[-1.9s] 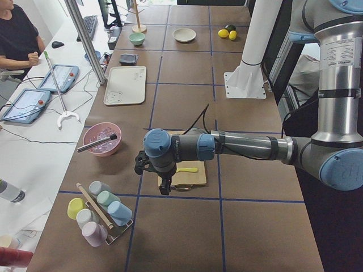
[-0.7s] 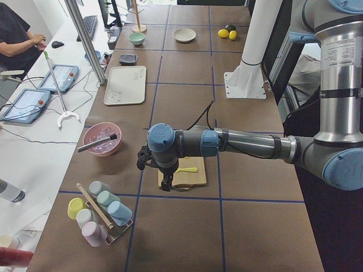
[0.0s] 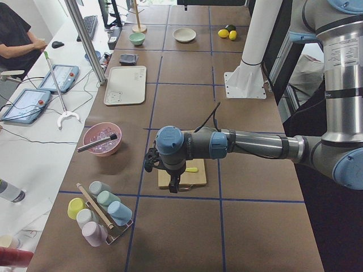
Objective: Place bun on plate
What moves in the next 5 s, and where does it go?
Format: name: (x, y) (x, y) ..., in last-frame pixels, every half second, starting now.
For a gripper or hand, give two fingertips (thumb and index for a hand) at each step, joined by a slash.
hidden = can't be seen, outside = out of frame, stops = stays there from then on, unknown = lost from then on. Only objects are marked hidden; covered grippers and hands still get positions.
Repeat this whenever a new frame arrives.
cream round plate: (184, 35) (184, 35) (184, 35) (184, 36) (184, 37) (183, 44) (182, 57) (182, 68) (184, 78) (185, 81) (185, 82)
robot's right gripper: (186, 12)/(186, 8) (184, 19)/(185, 16) (185, 28)/(185, 24) (185, 32)/(185, 28) (184, 33)/(184, 30) (183, 32)/(183, 32) (181, 41)/(181, 41) (186, 66)/(186, 66) (189, 73)/(189, 73) stops

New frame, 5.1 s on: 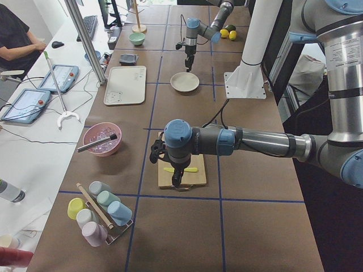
small white bun: hidden hidden hidden (175, 139) (175, 139) (175, 139) (175, 139) (175, 137) (182, 113) (191, 88) (191, 79)
robot's left gripper: (179, 182)/(184, 163) (176, 166)/(183, 147) (174, 145)/(181, 130) (167, 140)/(173, 128) (167, 143)/(174, 131) (170, 145)/(177, 133) (172, 145)/(178, 134) (174, 140)/(176, 137) (179, 111)/(181, 108) (195, 84)/(195, 81) (192, 81)/(192, 78)
robot's right gripper: (188, 73)/(189, 72) (181, 59)/(185, 56) (178, 40)/(180, 36) (179, 33)/(180, 29) stops

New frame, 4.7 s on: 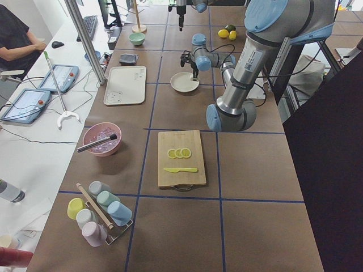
human hand on the left: (43, 42)/(46, 45) (43, 42)/(46, 45) (37, 40)/(41, 44) (27, 37)/(33, 41) (28, 43)/(33, 46) (33, 52)/(37, 54) (36, 57)/(39, 58) stops
robot's left gripper: (195, 81)/(195, 79) (190, 82)/(190, 79) (188, 84)/(188, 81) (188, 86)/(189, 78) (189, 86)/(190, 77) (183, 90)/(187, 79) (170, 122)/(177, 109) (166, 169)/(174, 152) (174, 186)/(178, 166) (177, 188)/(179, 168) (178, 190)/(180, 170)
robot's right gripper: (181, 32)/(182, 29) (181, 32)/(183, 29) (181, 32)/(183, 29) (181, 32)/(183, 29) (180, 31)/(182, 27) (178, 19)/(178, 15) (180, 6)/(179, 2) (183, 4)/(181, 0) stops

